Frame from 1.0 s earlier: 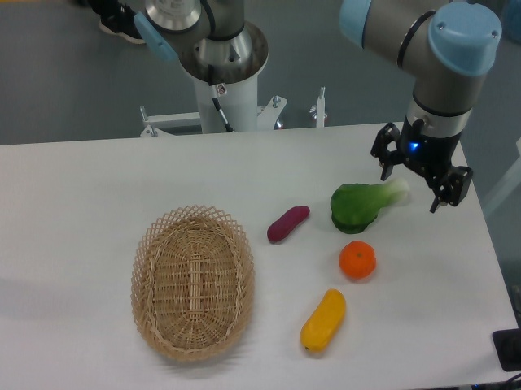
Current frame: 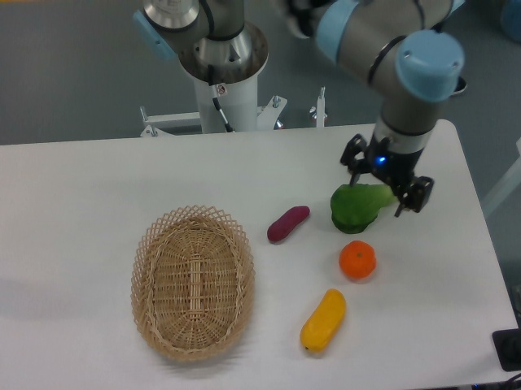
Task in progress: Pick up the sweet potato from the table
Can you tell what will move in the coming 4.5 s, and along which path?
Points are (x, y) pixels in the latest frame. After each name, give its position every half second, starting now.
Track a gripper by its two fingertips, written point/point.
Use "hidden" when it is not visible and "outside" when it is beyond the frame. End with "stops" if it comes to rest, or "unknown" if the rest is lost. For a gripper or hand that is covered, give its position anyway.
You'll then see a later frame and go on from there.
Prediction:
purple sweet potato: (288, 223) (288, 223) (288, 223) (288, 223) (288, 226) (298, 229) (330, 225) (377, 203) (395, 187) (397, 186)
gripper: (399, 207)/(358, 179) (336, 226)/(298, 202) (310, 227)/(276, 204) (306, 229)/(275, 205) (298, 228)/(286, 218) (303, 229)/(293, 221) (337, 228)/(324, 219) (394, 202)/(380, 192) (407, 188)/(393, 179) (409, 188)/(394, 178)

